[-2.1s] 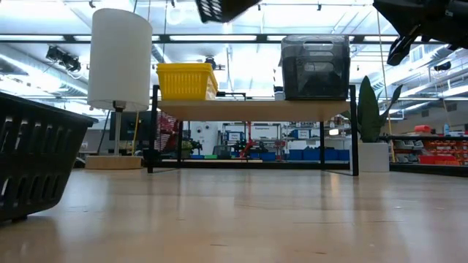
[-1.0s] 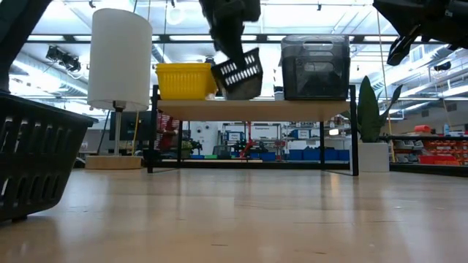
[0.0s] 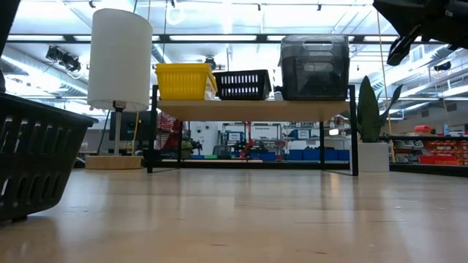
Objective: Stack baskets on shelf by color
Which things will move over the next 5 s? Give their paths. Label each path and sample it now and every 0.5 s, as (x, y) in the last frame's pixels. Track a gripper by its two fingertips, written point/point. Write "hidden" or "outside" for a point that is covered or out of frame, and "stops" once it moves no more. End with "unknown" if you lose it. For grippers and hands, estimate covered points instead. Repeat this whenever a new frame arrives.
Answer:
black slotted basket: (26, 155) (26, 155) (26, 155) (26, 155) (96, 65) (199, 4) (240, 25) (239, 56) (239, 66) (242, 72) (242, 74)
left gripper: outside outside (62, 131)/(33, 128) (40, 142)/(35, 142) (93, 56)/(88, 56) (183, 1)/(183, 1) (228, 28)/(230, 27) (237, 54)/(239, 53) (234, 62)/(236, 61) (238, 63)/(240, 62) (240, 66)/(242, 66)

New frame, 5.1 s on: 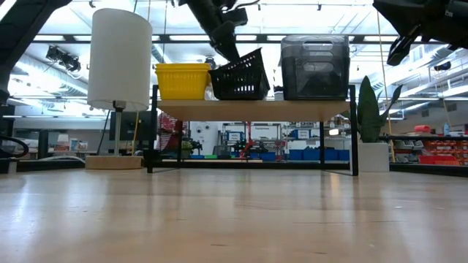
black slotted basket: (242, 74) (245, 79) stops
left gripper: (241, 67)/(243, 66) (241, 70)/(244, 70) (241, 72)/(245, 70) (234, 64)/(247, 61) (228, 56)/(249, 52) (194, 55)/(215, 49) (121, 64)/(127, 58) (48, 72)/(39, 66) (0, 84)/(0, 80) outside outside

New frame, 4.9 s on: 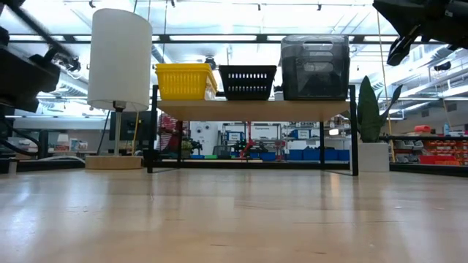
black slotted basket: hidden (0, 145) (189, 0) (233, 10) (239, 35) (238, 54) (240, 60) (242, 66) stops
left gripper: outside (0, 131)/(0, 131) outside (216, 18)/(219, 17) (227, 44)/(229, 43) (230, 58)/(232, 57) (231, 60)/(234, 58) (231, 62)/(236, 59) (227, 54)/(238, 52) (214, 30)/(240, 32) (224, 28)/(243, 31)

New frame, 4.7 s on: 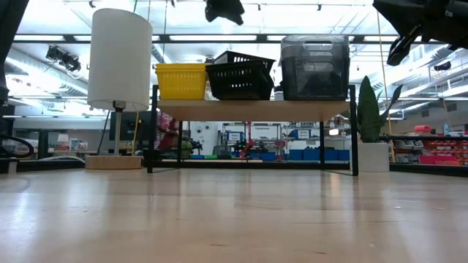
black slotted basket: (244, 69) (244, 69) (244, 69) (244, 69) (244, 68) (241, 57) (237, 44) (242, 52) (244, 64) (242, 75) (242, 80)
left gripper: (209, 21)/(241, 24) (235, 33)/(245, 36) (254, 44)/(247, 47) (248, 52)/(244, 54) (242, 60)/(242, 61) (234, 54)/(236, 56) (228, 41)/(231, 43) (234, 52)/(236, 53) (237, 64)/(239, 65) (238, 64)/(235, 68) (247, 54)/(243, 60)

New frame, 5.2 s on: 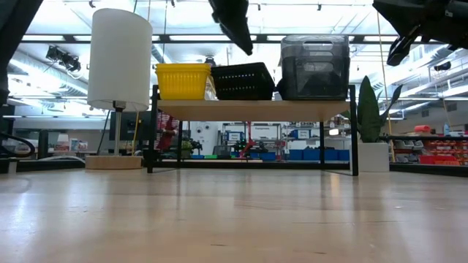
left gripper: (252, 49)/(249, 55) (245, 74)/(243, 76) (252, 80)/(250, 83) (253, 79)/(251, 81) (254, 45)/(250, 51) (255, 24)/(249, 33) outside outside outside outside outside

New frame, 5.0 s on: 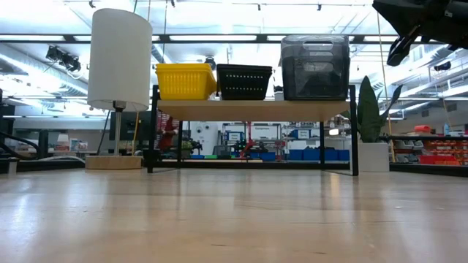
left gripper: outside (110, 0)/(117, 0) (114, 20)/(120, 20) (112, 51)/(117, 50) stops
right gripper: (373, 4)/(377, 6) (373, 4)/(377, 6) (373, 4)/(377, 6) (373, 4)/(377, 6) (373, 4)/(377, 6) (373, 4)/(377, 6) (368, 25)/(372, 27) (368, 53)/(371, 56) (372, 58)/(376, 60) (366, 65)/(369, 67) (366, 65)/(369, 67)

